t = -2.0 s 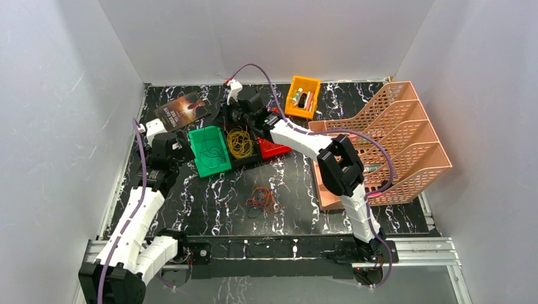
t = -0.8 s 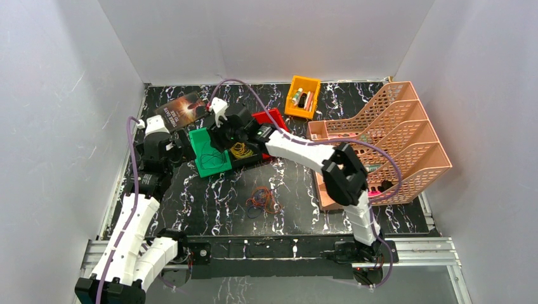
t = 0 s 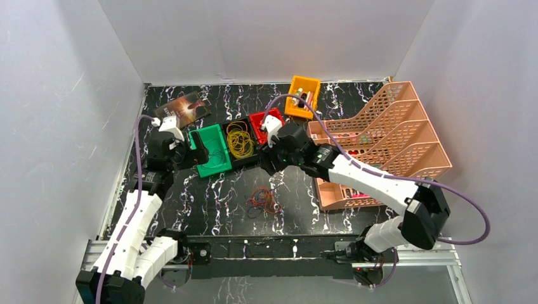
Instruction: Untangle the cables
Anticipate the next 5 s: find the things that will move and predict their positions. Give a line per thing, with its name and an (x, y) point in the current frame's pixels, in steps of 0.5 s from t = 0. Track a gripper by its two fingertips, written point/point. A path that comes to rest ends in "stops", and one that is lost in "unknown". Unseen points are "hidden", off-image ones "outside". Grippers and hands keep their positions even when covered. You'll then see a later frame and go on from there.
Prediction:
orange cable: (262, 199) (264, 202) (264, 201) (266, 193) (276, 180) (279, 179) (279, 182) (280, 182) (279, 180) (280, 177) (287, 171)
dark purple cable: (256, 207) (256, 207) (256, 207) (258, 200) (272, 183) (277, 179) (277, 182) (277, 183) (274, 187) (272, 189) (272, 192)
robot's left gripper: (184, 155)/(207, 151) (200, 157)/(222, 155) (199, 156)/(222, 154) (205, 156)/(227, 155) (225, 156)/(245, 159) (256, 163)/(271, 180) (264, 163)/(277, 184) (273, 165)/(283, 190) (279, 171)/(283, 182) (279, 181)/(279, 182) (274, 192)/(276, 195)
robot's right gripper: (260, 166)/(271, 156) (263, 195)/(269, 187) (262, 193)/(264, 189) (266, 182)/(266, 182) (278, 164)/(278, 164) (279, 168)/(279, 168) (277, 170)/(277, 170) (276, 170)/(276, 170) (275, 168)/(275, 168) (283, 150)/(283, 150) (298, 132)/(298, 132)

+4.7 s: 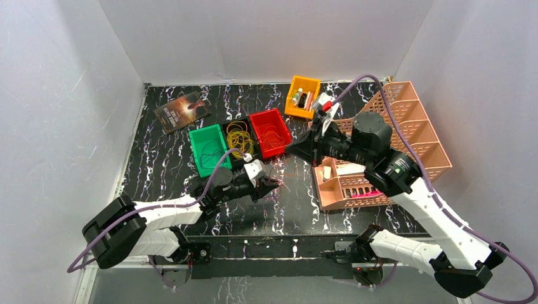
orange cable: (282, 176) (291, 166) (300, 156) (305, 152) (311, 148) (313, 148) (307, 153) (305, 157) stops
dark purple cable: (271, 190) (273, 195) (276, 199) (279, 201) (285, 198) (288, 196) (290, 198) (294, 203) stops
robot's left gripper: (278, 183)/(279, 184) (274, 192)/(275, 196) (268, 196)/(272, 202) (268, 198)/(272, 205) (263, 195)/(271, 208) (259, 184)/(267, 197) (246, 175)/(258, 187) (271, 165)/(282, 179) (288, 174)/(294, 187) (285, 178)/(290, 193) (289, 182)/(293, 196)
robot's right gripper: (285, 147)/(285, 147) (299, 130)/(299, 130) (312, 112)/(312, 112) (339, 93)/(339, 93) (353, 87)/(353, 87) (354, 95)/(354, 95) (349, 106)/(349, 106) (326, 111)/(326, 111) stops

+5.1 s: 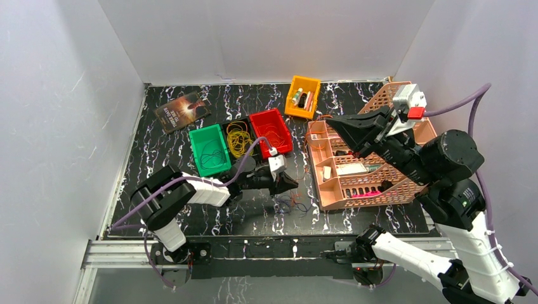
orange cable: (306, 159) (297, 175) (293, 174) (288, 185) (285, 188) (285, 186) (285, 188) (284, 190) (282, 181) (277, 162) (272, 143)
dark purple cable: (294, 202) (292, 199) (286, 200) (282, 197) (278, 196) (277, 196) (278, 197) (278, 198) (279, 195) (284, 185) (289, 175)
robot's left gripper: (298, 185)/(298, 185) (289, 174)/(289, 174) (278, 175)/(278, 175) (273, 174)/(273, 174) (274, 167)/(274, 167) (275, 165)/(275, 165) (275, 164)/(275, 164) (277, 163)/(277, 163) (270, 154)/(270, 154) (268, 144)/(268, 144) (261, 115)/(261, 115)
robot's right gripper: (325, 116)/(325, 116) (314, 143)/(314, 143) (310, 147)/(311, 147) (301, 148)/(315, 143) (283, 185)/(288, 177) (274, 187)/(278, 178) (267, 184)/(272, 175) (268, 178)/(270, 176) (274, 182)/(275, 181) (276, 180)/(277, 179) (289, 198)/(291, 197)

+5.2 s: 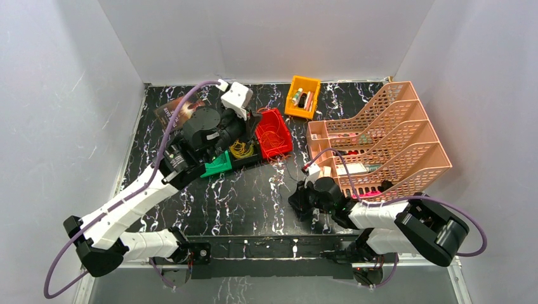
orange cable: (271, 136) (267, 136) (264, 135) (262, 137) (261, 136) (262, 132) (254, 121) (238, 116) (241, 112) (243, 84) (232, 59)
dark purple cable: (291, 171) (286, 173) (281, 174) (271, 174) (266, 171) (269, 170) (280, 172) (288, 177) (290, 182) (293, 192) (293, 201)
robot's left gripper: (261, 114)/(261, 114) (258, 108)/(258, 108) (255, 103)/(255, 103) (254, 103)/(254, 103) (254, 103)/(254, 103) (253, 103)/(253, 103) (236, 95)/(236, 95) (202, 71)/(202, 71) (203, 51)/(203, 51) outside outside
robot's right gripper: (289, 198)/(291, 197) (291, 194)/(292, 193) (291, 192)/(301, 183) (282, 189)/(292, 176) (264, 183)/(272, 169) (265, 173)/(265, 173) (286, 180)/(286, 180) (290, 189)/(290, 189) (299, 196)/(299, 196) (296, 205)/(296, 205) (294, 204)/(294, 204)

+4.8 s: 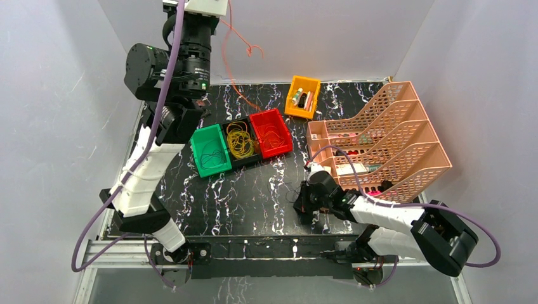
orange cable: (240, 63) (224, 55) (253, 80) (252, 106) (252, 125) (248, 122) (251, 125) (245, 117) (247, 117) (260, 119) (278, 114)
robot's left gripper: outside outside (220, 18)/(220, 18) (219, 42)/(219, 42) (230, 62)/(230, 62) (231, 66)/(231, 66) (231, 67)/(231, 67) (229, 67)/(229, 67) (227, 68)/(227, 68) (231, 70)/(231, 70) (262, 80)/(262, 80)
robot's right gripper: (296, 205)/(296, 205) (294, 205)/(298, 205) (296, 180)/(308, 175) (305, 149)/(320, 138) (278, 132)/(293, 121) (265, 137)/(276, 128) (263, 137)/(264, 137) (278, 147)/(278, 147) (283, 155)/(283, 155) (286, 159)/(294, 154) (295, 161)/(307, 155)

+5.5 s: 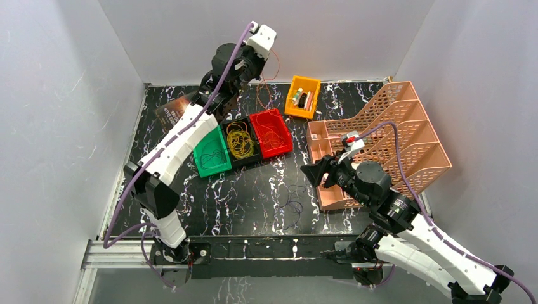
orange cable: (269, 102) (269, 104) (269, 116) (267, 119) (264, 121) (266, 126) (269, 131) (271, 135) (272, 137) stops
robot's left gripper: (263, 51)/(263, 51) (260, 54)/(260, 54) (255, 77)/(255, 77) (242, 79)/(242, 79) (241, 83)/(241, 83) (255, 97)/(255, 97) (259, 104)/(259, 104) (265, 117)/(265, 117) (266, 123)/(266, 123) (264, 128)/(264, 128) (264, 119)/(270, 125)
robot's right gripper: (301, 166)/(315, 161) (301, 167)/(316, 162) (301, 167)/(315, 162) (297, 169)/(311, 163) (294, 169)/(308, 164) (300, 167)/(314, 162) (312, 164)/(327, 161) stops

